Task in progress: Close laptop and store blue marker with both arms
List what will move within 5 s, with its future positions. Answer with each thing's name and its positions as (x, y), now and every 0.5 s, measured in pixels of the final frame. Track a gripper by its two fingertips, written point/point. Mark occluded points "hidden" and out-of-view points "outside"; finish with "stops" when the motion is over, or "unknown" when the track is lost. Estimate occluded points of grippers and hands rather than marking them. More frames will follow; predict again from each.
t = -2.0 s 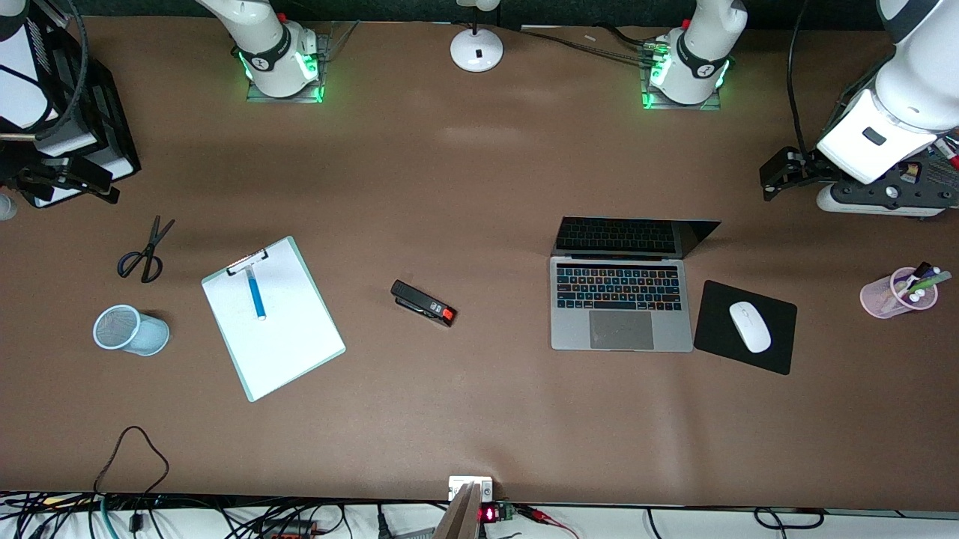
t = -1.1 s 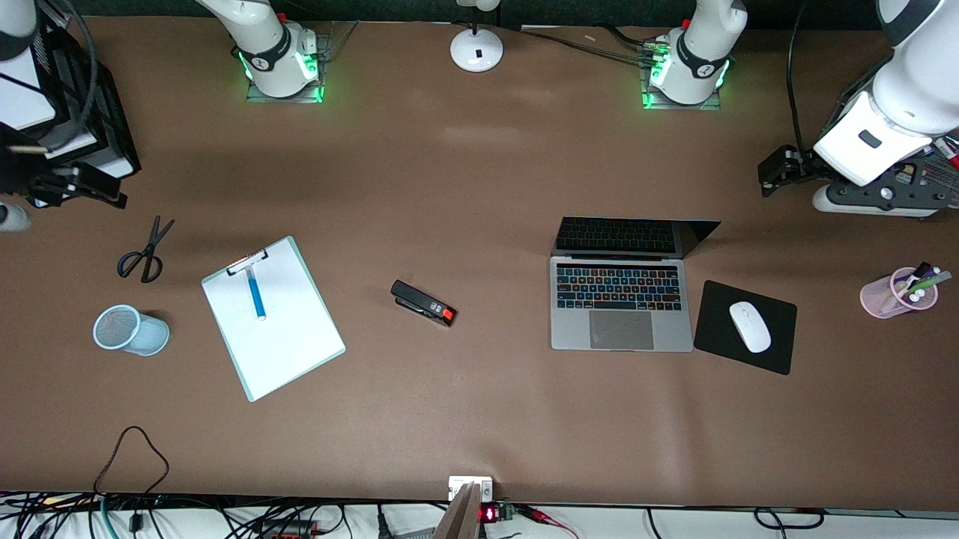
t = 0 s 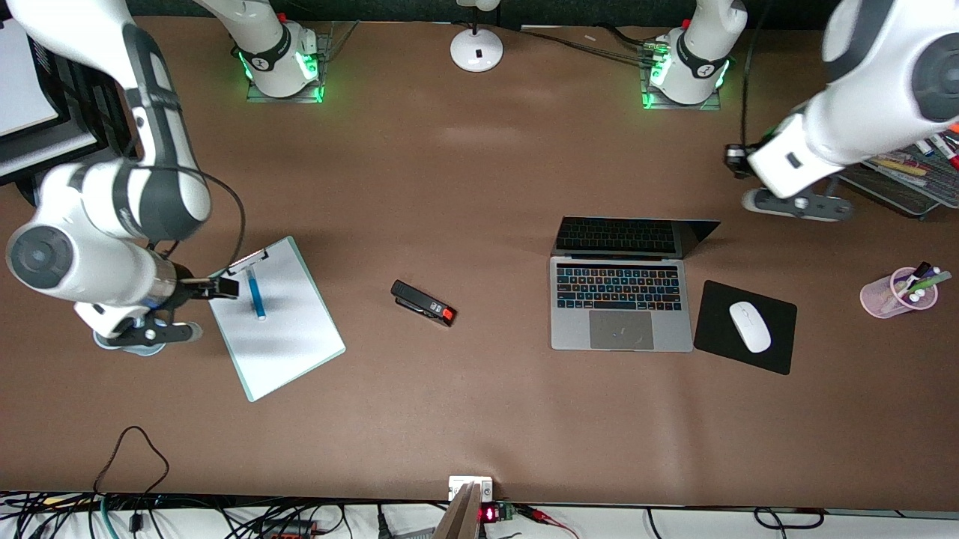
silver laptop: (623, 283) (623, 283) (623, 284) (622, 290) (621, 300) stops
blue marker: (256, 293) (256, 293) (256, 293) (256, 293) (256, 293) (256, 293) (256, 293) (256, 293) (256, 293) (246, 305) (231, 321)
robot's left gripper: (737, 173)/(737, 173) (667, 178)/(668, 178) (641, 204)/(642, 204) (646, 233)/(647, 233) (648, 272)/(648, 272) (646, 306)/(647, 306) (640, 324)/(640, 324) (634, 329)/(634, 330) (632, 332)/(633, 332) (630, 333)/(633, 333) (641, 322)/(654, 324)
robot's right gripper: (187, 299)/(234, 295) (213, 318)/(255, 305) (226, 320)/(265, 307) (232, 318)/(266, 306) (235, 318)/(267, 307) (240, 316)/(266, 307) (247, 314)/(267, 307) (251, 314)/(265, 309) (255, 313)/(264, 310) (254, 321)/(261, 319) (234, 344)/(242, 341)

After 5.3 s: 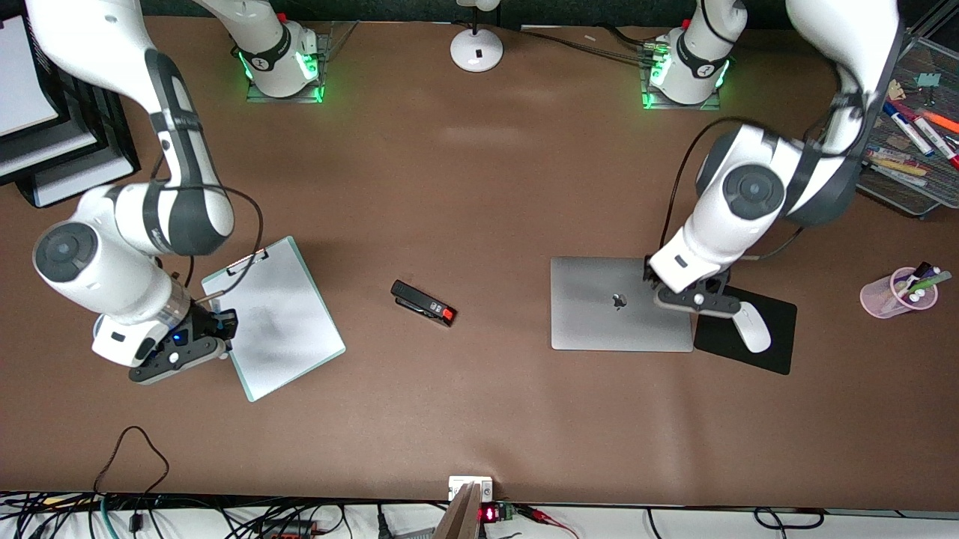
blue marker: (222, 331) (185, 345) (166, 325) (147, 303) (123, 280) (106, 275) (111, 268) (109, 279) (107, 290) (94, 300) (101, 307)
robot's left gripper: (653, 286)/(685, 291) (661, 230)/(712, 237) (700, 175)/(757, 182) (727, 168)/(786, 173) (771, 171)/(831, 178) (799, 183)/(860, 188) (794, 182)/(854, 185) stops
robot's right gripper: (218, 351)/(227, 347) (184, 357)/(194, 351) (163, 337)/(172, 328) (149, 315)/(155, 306) (124, 290)/(129, 280) (108, 283)/(112, 274) (112, 274)/(115, 264) (102, 289)/(105, 280) (111, 296)/(114, 287) (96, 304)/(100, 295) (105, 315)/(109, 306)

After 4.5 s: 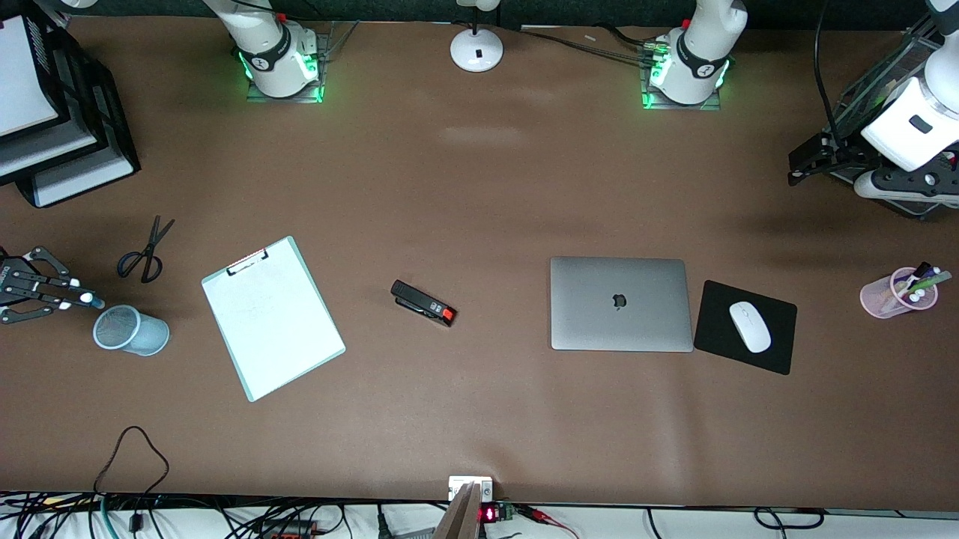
blue marker: (93, 301) (102, 308) (111, 315) (111, 320) (114, 326) (120, 328) (130, 331) stops
robot's right gripper: (95, 306)/(99, 296) (106, 315)/(110, 306) (121, 321)/(124, 312) (110, 323)/(114, 314) (115, 327)/(119, 318) (122, 328)/(126, 320) (119, 335)/(129, 313) (80, 343)/(104, 299) (47, 330)/(74, 279) (64, 306)/(91, 257) (91, 277)/(128, 238)

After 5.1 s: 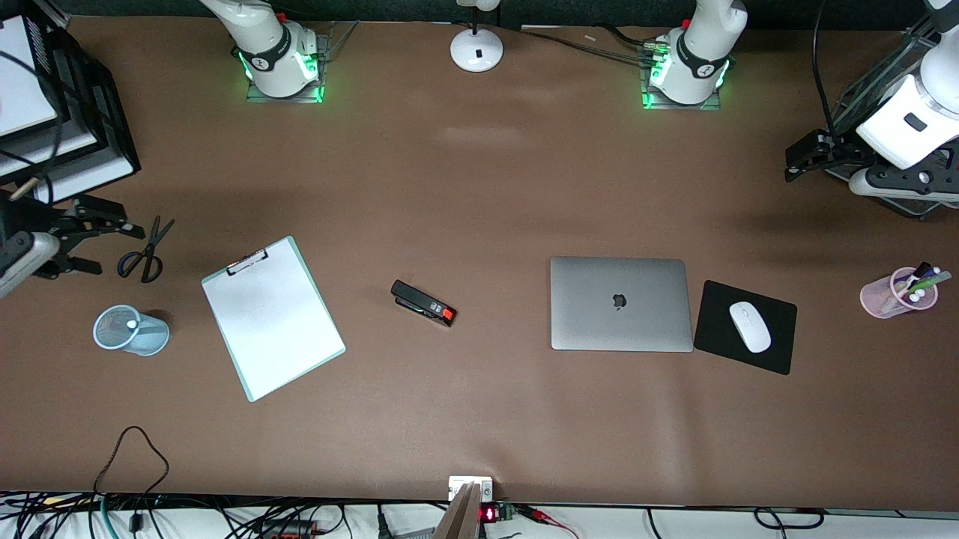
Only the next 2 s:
robot's right gripper: (102, 269)/(141, 235) (114, 229)/(165, 218) (30, 181)/(92, 182) (30, 183)/(92, 185) (23, 169)/(86, 172)

